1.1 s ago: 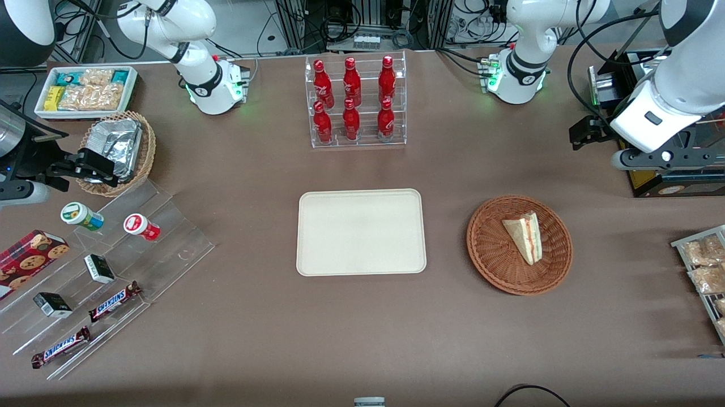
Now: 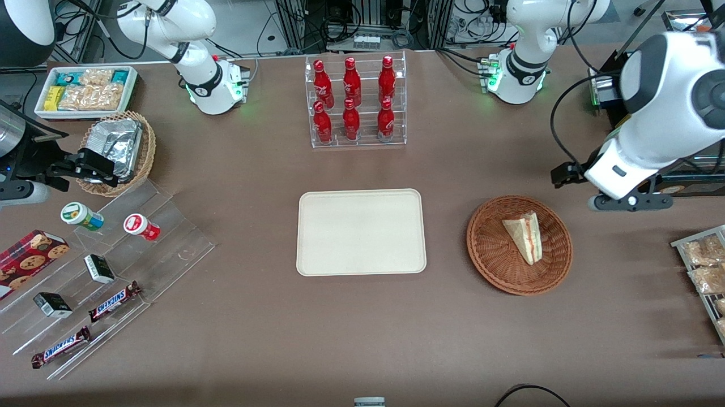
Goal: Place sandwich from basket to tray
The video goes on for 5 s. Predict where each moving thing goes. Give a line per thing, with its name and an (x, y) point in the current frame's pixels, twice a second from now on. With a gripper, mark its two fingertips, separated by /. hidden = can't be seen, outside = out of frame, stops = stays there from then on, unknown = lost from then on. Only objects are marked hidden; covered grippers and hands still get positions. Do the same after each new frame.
triangular sandwich: (524, 236) (524, 236) (524, 236) (524, 236) (524, 236) (525, 236) (527, 232) (515, 225) (470, 223) (425, 224) (406, 227)
gripper: (558, 184)/(600, 182) (539, 206)/(574, 199) (530, 214)/(561, 203) (522, 224)/(551, 213) (518, 230)/(544, 220) (525, 227)/(532, 224) (533, 218)/(537, 216) (519, 208)/(522, 208) (470, 201)/(474, 201) (427, 204)/(430, 205) (407, 210)/(410, 210)

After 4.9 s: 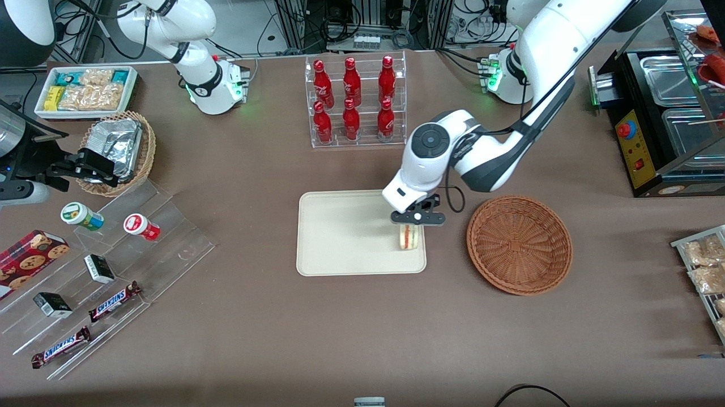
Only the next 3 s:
triangular sandwich: (408, 227) (391, 225) stops
gripper: (409, 210)/(412, 210) (393, 208)/(396, 208) (391, 214)/(394, 214) (387, 215)/(399, 216) (376, 219)/(407, 219) (388, 215)/(422, 213) (412, 212)/(449, 204)

